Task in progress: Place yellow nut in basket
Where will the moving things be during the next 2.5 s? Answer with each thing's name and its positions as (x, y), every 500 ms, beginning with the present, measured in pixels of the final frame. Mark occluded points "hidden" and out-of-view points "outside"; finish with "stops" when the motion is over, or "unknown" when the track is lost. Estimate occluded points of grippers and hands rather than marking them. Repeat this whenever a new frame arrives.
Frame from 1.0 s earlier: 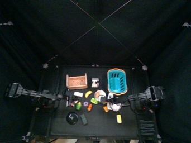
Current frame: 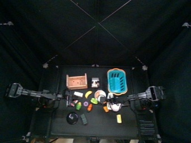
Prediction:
yellow nut: (105, 103) (106, 98) (112, 85) (114, 83) (115, 87) (113, 90)
robot's left gripper: (78, 98) (78, 98) (77, 96) (75, 95) stops
robot's right gripper: (105, 102) (106, 97) (113, 86) (115, 84) (117, 84) (117, 84)

